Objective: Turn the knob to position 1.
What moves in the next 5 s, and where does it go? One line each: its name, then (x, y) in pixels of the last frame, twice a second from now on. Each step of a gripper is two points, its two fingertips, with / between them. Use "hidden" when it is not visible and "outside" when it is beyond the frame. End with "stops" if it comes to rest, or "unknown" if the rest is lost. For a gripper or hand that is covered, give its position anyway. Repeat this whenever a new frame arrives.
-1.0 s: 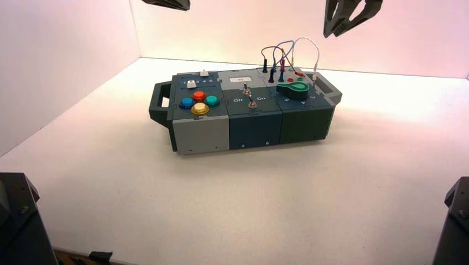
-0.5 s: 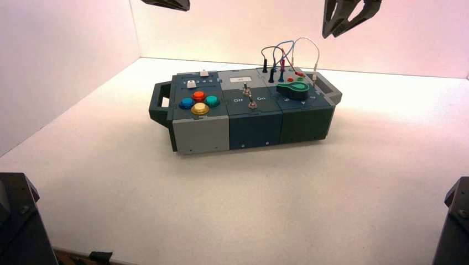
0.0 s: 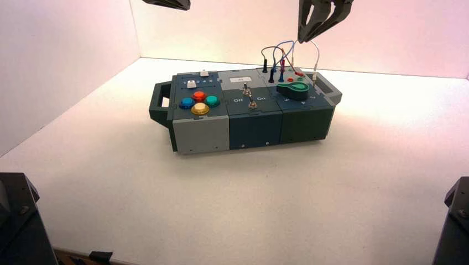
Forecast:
robot's left gripper: (180, 4)/(180, 4) (180, 3)/(180, 3) outside outside outside outside stops
robot's right gripper: (298, 34)/(313, 33) (301, 49)/(301, 49) (295, 76)/(295, 76) (289, 86)/(289, 86) (281, 88)/(281, 88) (279, 83)/(279, 83) (277, 80)/(277, 80) (283, 79)/(283, 79) (282, 77)/(282, 77) (278, 65)/(278, 65) (279, 35)/(279, 35)

